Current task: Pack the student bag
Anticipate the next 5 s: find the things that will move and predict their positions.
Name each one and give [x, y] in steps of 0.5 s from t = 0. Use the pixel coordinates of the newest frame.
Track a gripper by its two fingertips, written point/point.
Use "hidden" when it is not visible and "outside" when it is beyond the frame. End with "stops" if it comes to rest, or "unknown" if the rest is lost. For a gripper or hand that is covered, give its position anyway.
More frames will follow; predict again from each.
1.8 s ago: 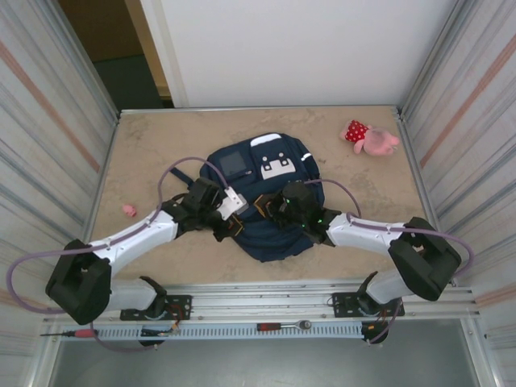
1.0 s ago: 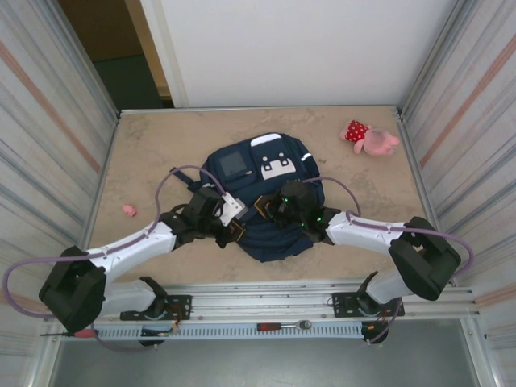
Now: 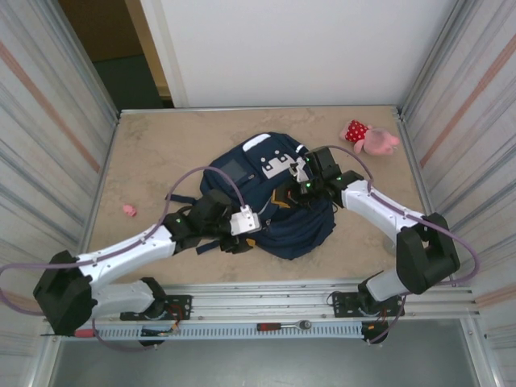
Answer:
robot's left gripper: [249, 221]/[254, 242] [257, 209]/[260, 231] [263, 217]/[263, 223] [265, 222]/[266, 223] [264, 221]/[265, 222] stops
robot's right gripper: [270, 200]/[271, 200] [272, 202]/[273, 203] [274, 203]/[274, 204] [292, 199]/[302, 202] [285, 230]/[297, 226] [263, 227]/[276, 221] [272, 219]/[277, 217] [275, 221]/[277, 220] [279, 218]/[280, 218] stops

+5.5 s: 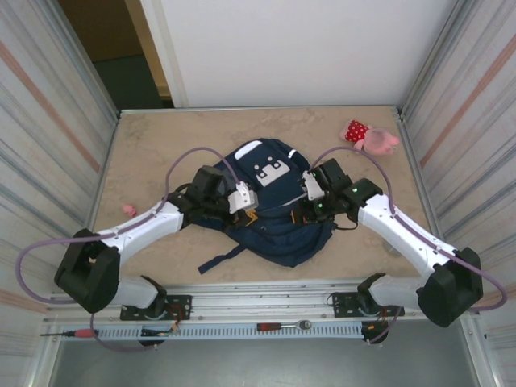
navy blue backpack: [265, 202] [266, 202] [268, 200] [270, 197] [270, 196] [269, 196] [269, 196] [249, 198] stops
robot's left gripper: [256, 216]/[256, 216] [228, 198]/[241, 204] [213, 219]/[226, 214] [218, 183]/[230, 175] [212, 210]/[223, 200] [236, 221]/[243, 211] [243, 212]/[243, 212] [217, 208]/[217, 208] [208, 204]/[221, 197] [233, 198]/[245, 210] [263, 206]/[264, 229]
robot's right gripper: [294, 218]/[294, 218] [291, 224]/[292, 224] [279, 229]/[280, 229] [254, 222]/[255, 222] [252, 221]/[253, 221] [252, 222]/[252, 222] [251, 223]/[252, 223] [273, 216]/[274, 216] [277, 215]/[278, 215] stops

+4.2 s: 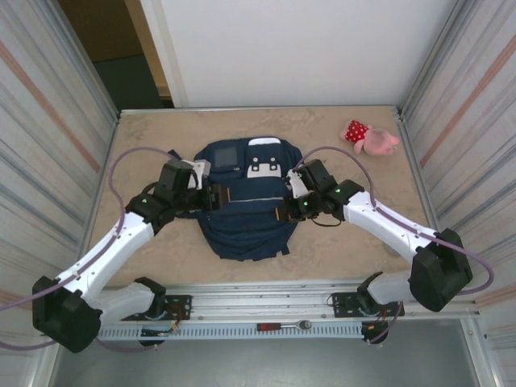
navy blue backpack: [248, 198] [248, 198] [248, 198] [248, 198] [248, 199] [247, 199] [248, 199] [248, 196] [253, 192] [259, 188] [258, 188]
robot's left gripper: [213, 195]/[228, 195] [253, 203]/[259, 223] [266, 205]/[265, 228] [268, 204]/[269, 209] [263, 208]/[263, 209] [262, 213]/[262, 214] [231, 184]/[241, 197] [213, 211]/[225, 212] [228, 215]/[238, 216] [211, 192]/[233, 191] [160, 196]/[190, 198]
robot's right gripper: [276, 215]/[277, 215] [276, 214]/[277, 214] [277, 214]/[277, 214] [279, 212]/[280, 212] [287, 203]/[287, 203] [284, 202]/[285, 202] [294, 193]/[307, 197] [274, 206]/[286, 208] [284, 209]/[294, 213] [309, 185]/[326, 192] [359, 181]/[385, 190]

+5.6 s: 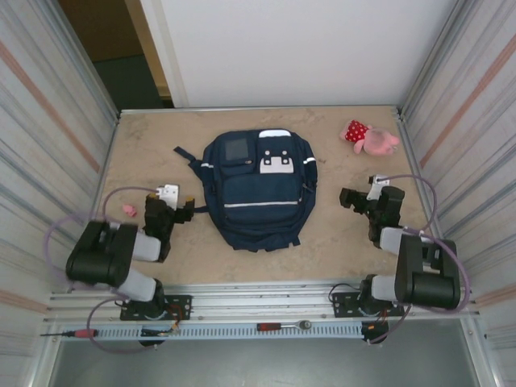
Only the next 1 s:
robot's left gripper: [162, 193]/[189, 197] [160, 177]/[186, 179] [161, 179]/[188, 181]
robot's right gripper: [346, 188]/[370, 192] [339, 179]/[364, 180] [339, 179]/[364, 180]

